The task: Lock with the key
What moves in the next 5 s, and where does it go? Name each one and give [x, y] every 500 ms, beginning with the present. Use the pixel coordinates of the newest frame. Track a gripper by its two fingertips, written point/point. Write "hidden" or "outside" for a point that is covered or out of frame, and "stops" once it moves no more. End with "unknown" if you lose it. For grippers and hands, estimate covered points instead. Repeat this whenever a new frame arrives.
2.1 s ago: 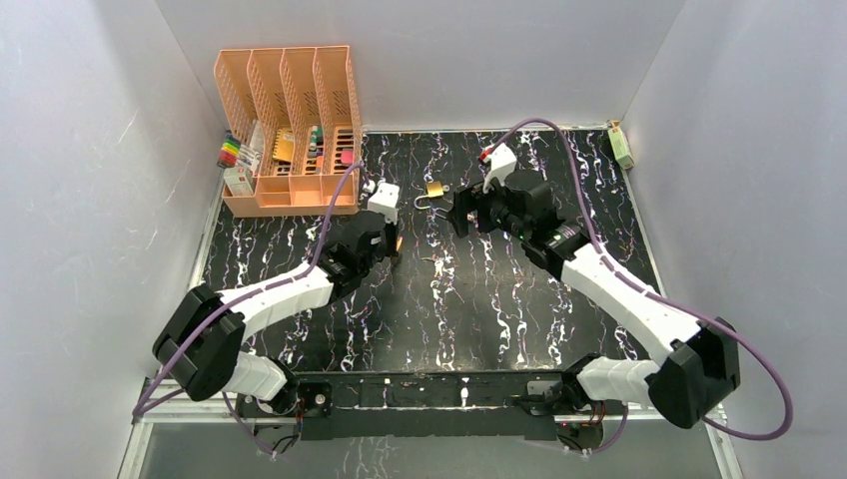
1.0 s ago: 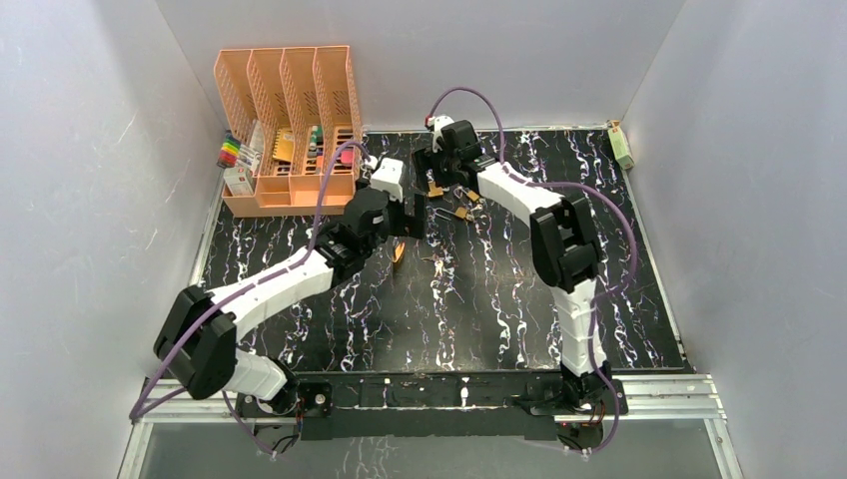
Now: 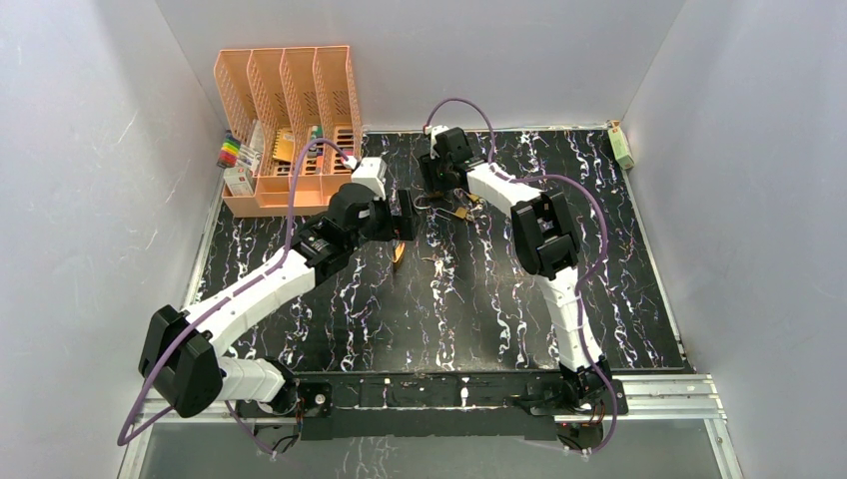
large brass padlock: [431, 197] [433, 201] [433, 201] [436, 170] [437, 162] [436, 162] [442, 170] [449, 181] [446, 167] [441, 163] [441, 158]
robot's left gripper: [383, 215]/[421, 217] [379, 215]/[417, 214] [383, 205]/[421, 209] [390, 177]/[417, 187] [409, 177]/[429, 190] [424, 178]/[437, 186] [437, 182]/[439, 183] [433, 176]/[434, 178] [427, 164]/[428, 167] stops
robot's right gripper: [425, 190]/[441, 185] [426, 191]/[441, 185] [430, 195]/[442, 191] [434, 169]/[447, 167] [433, 159]/[447, 157] [431, 163]/[445, 161] [437, 162]/[452, 160] [475, 155]/[494, 125] [468, 200]/[467, 168] [451, 196]/[448, 172] [441, 190]/[443, 152]

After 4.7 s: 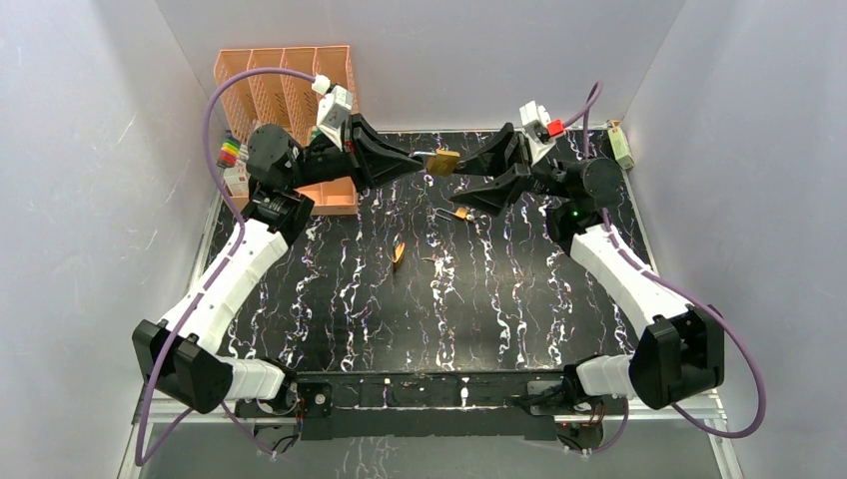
large brass padlock: [438, 161] [442, 159] [443, 170] [444, 169] [449, 176] stops
robot's left gripper: [424, 160]/[424, 163] [426, 164]/[426, 167] [427, 166]/[427, 169] [425, 163]/[425, 166] [409, 157]/[411, 180] [417, 172]/[416, 190] [421, 178]/[420, 185] [421, 182]/[421, 184] [425, 186]/[424, 188] [434, 195]/[433, 197] [429, 182]/[430, 184]
robot's right gripper: [449, 196]/[447, 169] [440, 189]/[444, 151] [440, 180]/[442, 157] [438, 177]/[437, 172] [450, 191]/[448, 186] [447, 189]/[446, 184] [446, 186]/[445, 182] [444, 187]/[442, 182] [440, 190]/[438, 186] [441, 194]/[438, 190] [435, 183]/[433, 178]

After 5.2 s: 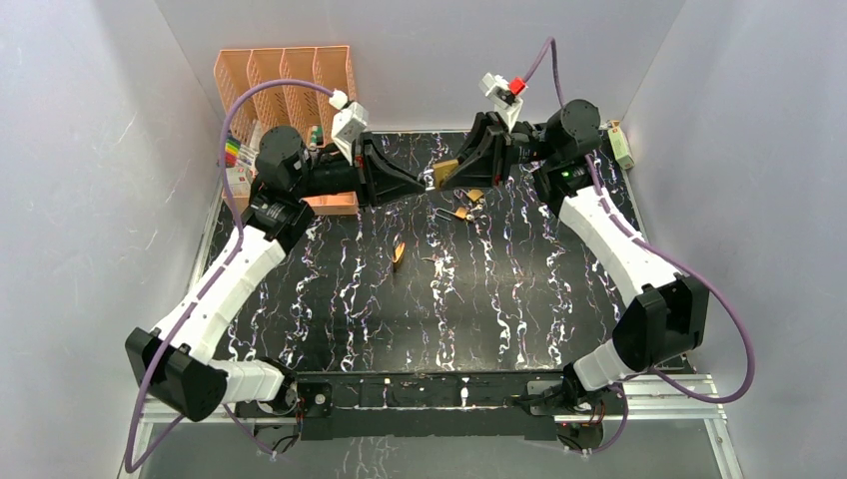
large brass padlock: [443, 173] [436, 144] [447, 166] [442, 164] [443, 164] [443, 164] [412, 172] [390, 214] [379, 265] [381, 279] [382, 288]
robot's left gripper: [430, 184]/[430, 186] [421, 144]/[422, 146] [430, 155]/[431, 157] [427, 158]/[428, 160] [424, 156]/[426, 158] [425, 155]/[426, 157] [422, 154]/[423, 156] [380, 165]/[381, 167] [376, 241]/[378, 243] [373, 263]/[375, 264] [377, 276]/[379, 277]
robot's right gripper: [436, 185]/[434, 180] [425, 154]/[426, 149] [425, 182]/[426, 162] [464, 171]/[467, 148] [464, 176]/[465, 161] [461, 174]/[462, 164] [462, 172]/[462, 172] [478, 185]/[478, 185] [441, 264]/[441, 264] [443, 292]/[443, 292] [439, 298]/[439, 298]

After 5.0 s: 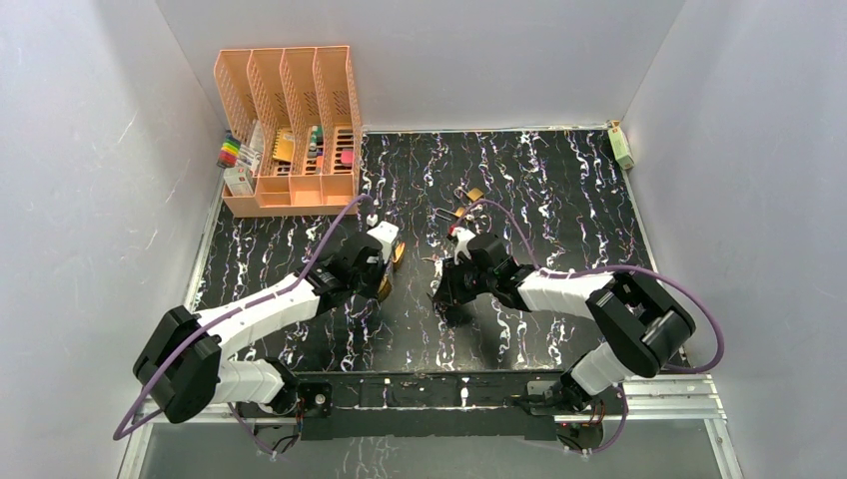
small long-shackle brass padlock: [455, 213] [455, 213] [455, 213] [455, 213] [453, 217] [455, 220] [449, 202] [439, 215] [433, 219] [432, 220] [438, 224]
robot's left gripper: [376, 279]/[378, 280] [371, 275]/[386, 281] [363, 260]/[400, 274] [370, 252]/[408, 262] [372, 243]/[410, 252] [372, 236]/[411, 246] [414, 213]/[443, 238] [400, 189]/[416, 230] [418, 212]/[421, 239] [423, 220]/[424, 222] [422, 198]/[422, 201]
robot's right gripper: [433, 298]/[438, 296] [441, 201]/[469, 194] [448, 218]/[471, 204] [451, 226]/[468, 209] [453, 221]/[464, 207] [461, 220]/[467, 213] [450, 200]/[457, 193] [445, 226]/[447, 220] [443, 224]/[443, 219] [440, 226]/[440, 220] [447, 231]/[456, 200]

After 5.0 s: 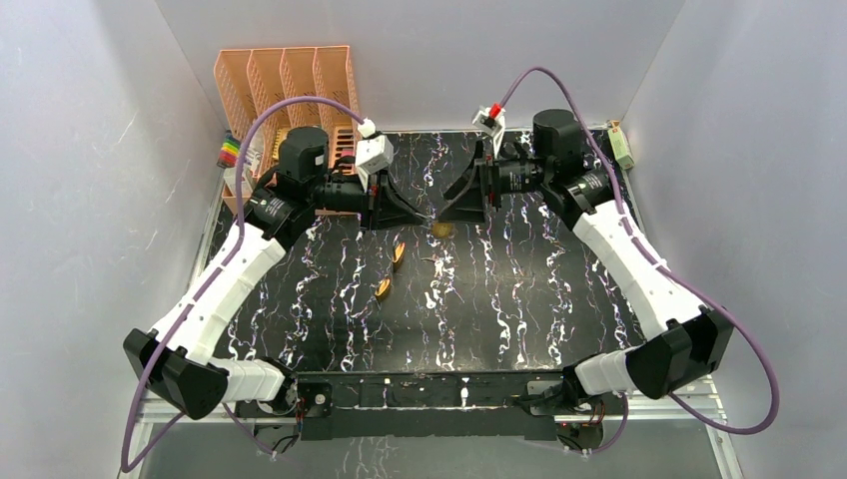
small long-shackle brass padlock: [438, 228] [437, 191] [436, 186] [433, 186] [430, 186] [428, 185] [425, 174] [422, 170] [420, 173] [417, 177] [412, 180]
robot's left gripper: [424, 217]/[424, 219] [423, 185]/[423, 187] [423, 182]/[423, 185] [404, 170]/[410, 192] [405, 183]/[406, 188] [408, 185]/[408, 187] [406, 180]/[406, 183] [409, 166]/[409, 168] [404, 156]/[404, 159] [406, 153]/[407, 156] [431, 156]/[432, 159]
robot's right gripper: [437, 215]/[442, 197] [447, 223]/[456, 187] [438, 190]/[439, 184] [437, 183]/[437, 181] [437, 192]/[437, 190] [437, 189]/[436, 187] [431, 186]/[430, 184] [426, 175]/[426, 173] [419, 166]/[418, 164] [419, 163]/[418, 161] [411, 188]/[410, 186]

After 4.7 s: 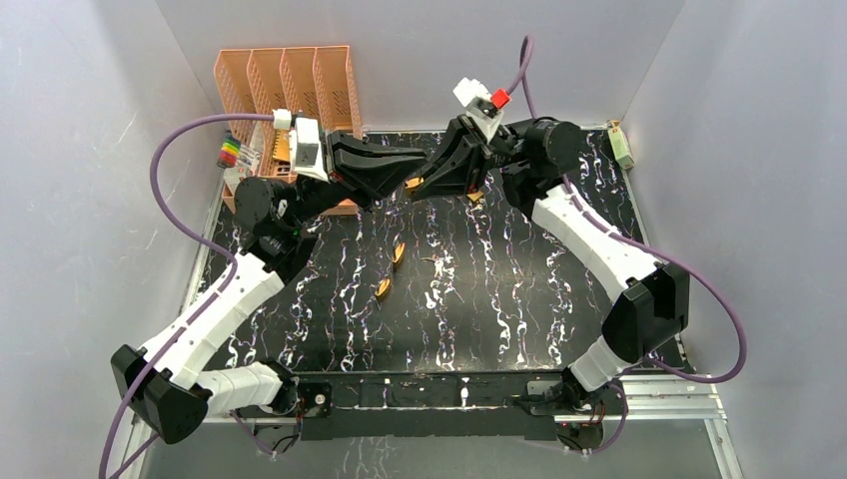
small long-shackle brass padlock: [416, 179] [408, 181] [401, 183] [401, 184] [419, 210] [429, 229] [423, 212] [419, 196] [415, 185] [412, 173] [391, 164]
robot's left gripper: [433, 160]/[433, 163] [421, 169]/[422, 171] [411, 166]/[412, 168] [407, 170]/[408, 172] [419, 185]/[420, 188] [437, 211]/[438, 213] [429, 181]/[429, 183] [430, 169]/[431, 171] [434, 157]/[434, 159] [415, 144]/[415, 146] [372, 180]/[374, 182]
robot's right gripper: [408, 192]/[407, 190] [404, 197]/[403, 195] [399, 190]/[398, 188] [400, 192]/[399, 190] [409, 184]/[406, 167] [435, 181]/[443, 142] [428, 209]/[438, 182] [426, 218]/[434, 194] [420, 205]/[420, 205] [426, 219]/[426, 219] [429, 264]/[429, 264]

